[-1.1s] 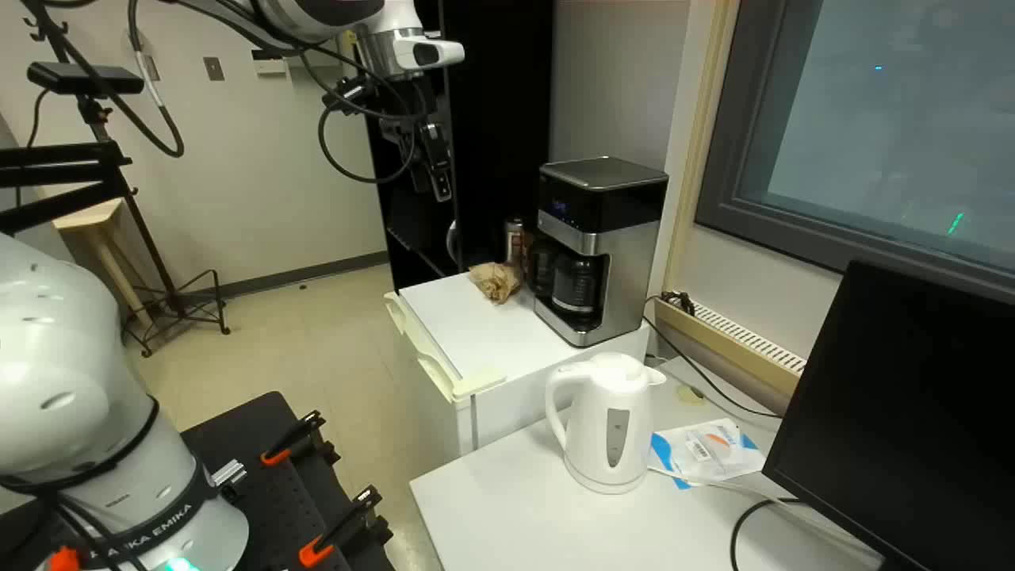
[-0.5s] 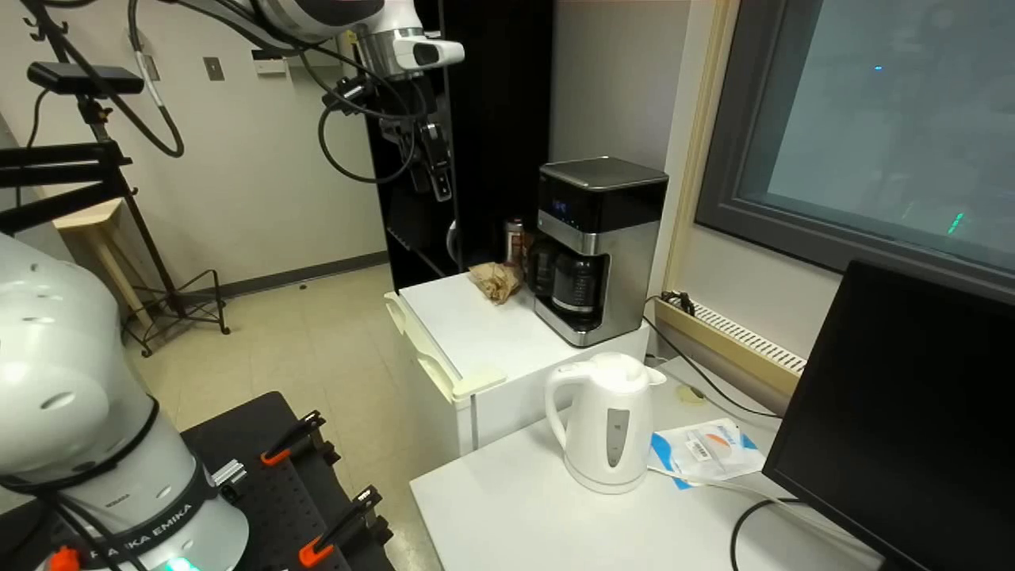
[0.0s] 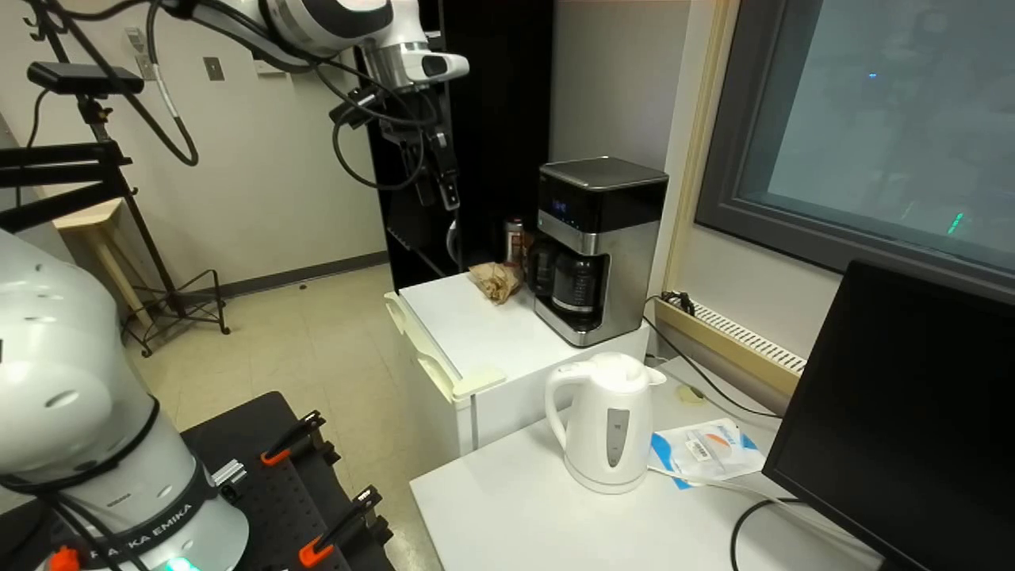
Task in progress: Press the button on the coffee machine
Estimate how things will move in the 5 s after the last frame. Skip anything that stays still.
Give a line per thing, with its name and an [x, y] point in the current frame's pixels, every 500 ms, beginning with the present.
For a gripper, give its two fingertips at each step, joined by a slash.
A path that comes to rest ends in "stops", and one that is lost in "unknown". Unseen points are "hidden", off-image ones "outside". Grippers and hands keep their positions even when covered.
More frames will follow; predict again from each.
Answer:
gripper: [455, 207]/[433, 205] [486, 214]/[457, 224] [522, 215]/[495, 230] [537, 226]/[529, 230] [548, 226]/[548, 226] [564, 226]/[563, 226] [567, 228]/[566, 228] [568, 230]/[568, 230] [569, 230]/[568, 230] [562, 226]/[562, 226] [542, 222]/[542, 223]

